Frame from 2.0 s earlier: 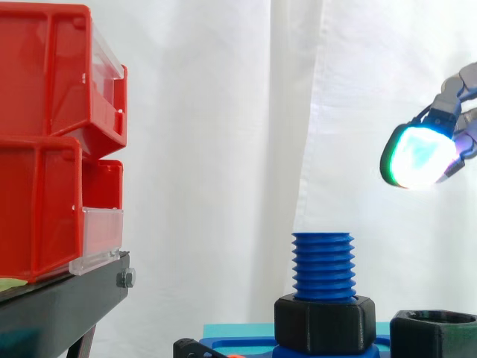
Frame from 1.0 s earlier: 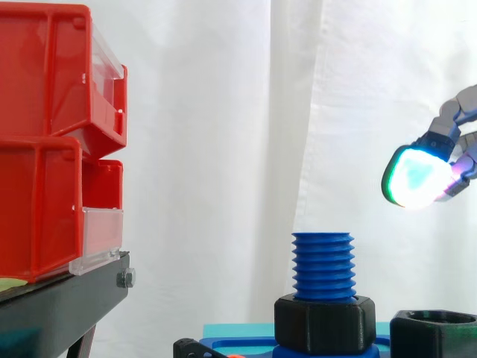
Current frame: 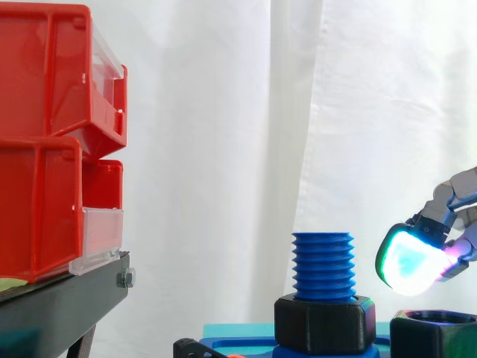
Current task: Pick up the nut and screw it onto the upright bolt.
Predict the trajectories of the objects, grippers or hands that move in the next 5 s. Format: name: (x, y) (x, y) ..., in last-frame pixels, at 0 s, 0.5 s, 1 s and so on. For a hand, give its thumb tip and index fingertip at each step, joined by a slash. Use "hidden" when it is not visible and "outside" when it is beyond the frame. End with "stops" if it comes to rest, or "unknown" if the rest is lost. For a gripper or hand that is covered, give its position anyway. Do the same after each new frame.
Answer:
black hex nut: (440, 338) (440, 338) (440, 338) (437, 334) (431, 325) (424, 315) (402, 244) (376, 158) (345, 96) (308, 139) (316, 190)
five-fingered robot hand: (476, 294)/(400, 286) (476, 308)/(395, 297) (476, 323)/(390, 309) (474, 330)/(386, 316) (467, 324)/(384, 315) (459, 319)/(381, 313) (435, 243)/(359, 254) (407, 149)/(332, 179) (373, 84)/(302, 125) (334, 132)/(270, 159) (345, 189)/(277, 203)

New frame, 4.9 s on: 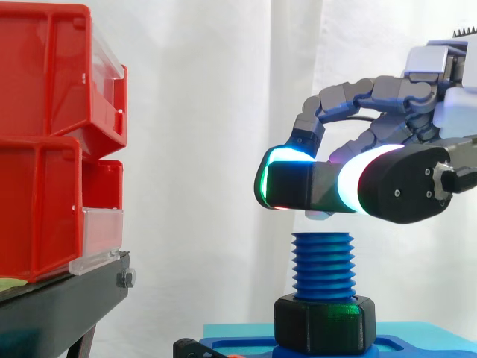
black hex nut: (315, 186) (321, 206) (316, 204) (313, 204) (314, 207) (314, 211) (316, 215) (318, 218) stops
five-fingered robot hand: (343, 185)/(276, 200) (353, 206)/(281, 216) (348, 203)/(276, 215) (344, 201)/(273, 215) (344, 205)/(273, 218) (344, 209)/(273, 222) (346, 212)/(275, 226) (348, 215)/(277, 232) (348, 216)/(277, 233) (355, 229)/(282, 247) (357, 234)/(285, 253)

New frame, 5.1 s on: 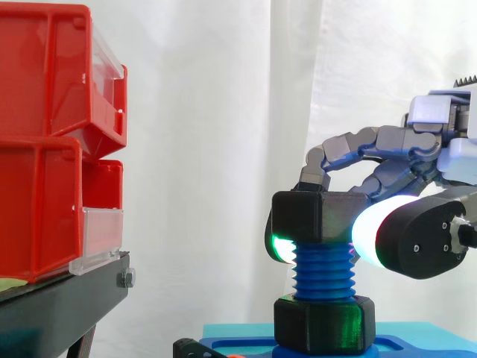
five-fingered robot hand: (357, 234)/(285, 254) (356, 233)/(285, 252) (359, 231)/(270, 243) (356, 216)/(257, 232) (349, 186)/(247, 216) (348, 148)/(243, 201) (352, 139)/(248, 202) (351, 147)/(254, 210) (349, 151)/(262, 212) (349, 142)/(276, 207) (348, 132)/(290, 202)

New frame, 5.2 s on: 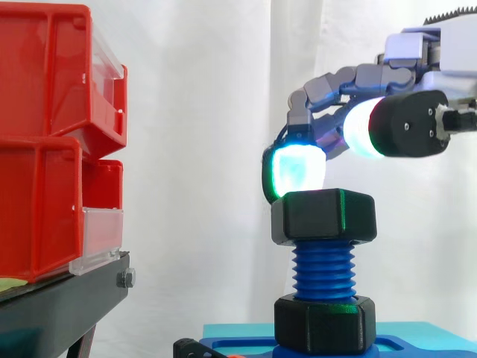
black hex nut: (323, 217) (323, 217) (323, 217) (323, 217) (323, 217) (323, 222) (323, 229) (323, 233) stops
five-fingered robot hand: (348, 128)/(295, 200) (344, 99)/(270, 185) (340, 69)/(245, 170) (340, 54)/(227, 165) (358, 95)/(242, 199) (360, 116)/(264, 213) (358, 132)/(289, 221) (355, 139)/(306, 224) (346, 82)/(265, 177) (339, 58)/(222, 164) (347, 82)/(220, 193)

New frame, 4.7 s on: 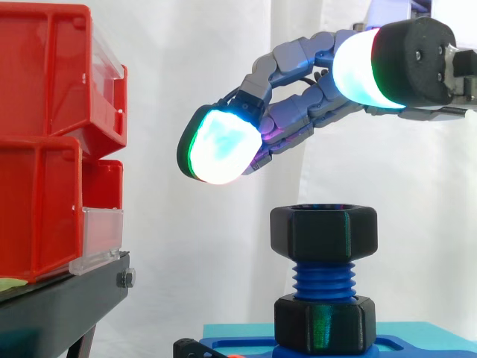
black hex nut: (323, 233) (323, 233) (326, 233) (329, 238) (328, 242) (323, 244) (322, 245) (322, 245) (322, 245) (324, 245) (327, 245)
five-fingered robot hand: (338, 67)/(211, 176) (353, 91)/(225, 204) (359, 118)/(242, 223) (355, 136)/(259, 230) (346, 147)/(278, 236) (340, 147)/(308, 232) (327, 94)/(291, 193) (322, 90)/(236, 189) (322, 105)/(218, 205) (329, 131)/(237, 227) (335, 159)/(261, 244)

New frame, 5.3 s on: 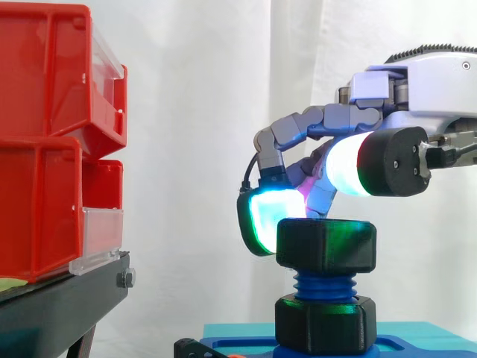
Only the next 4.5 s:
five-fingered robot hand: (331, 165)/(279, 248) (330, 174)/(312, 251) (327, 151)/(275, 226) (322, 121)/(221, 195) (328, 124)/(205, 198) (339, 146)/(219, 220) (344, 159)/(241, 234) (344, 167)/(264, 241) (341, 179)/(293, 246) (341, 180)/(322, 243)

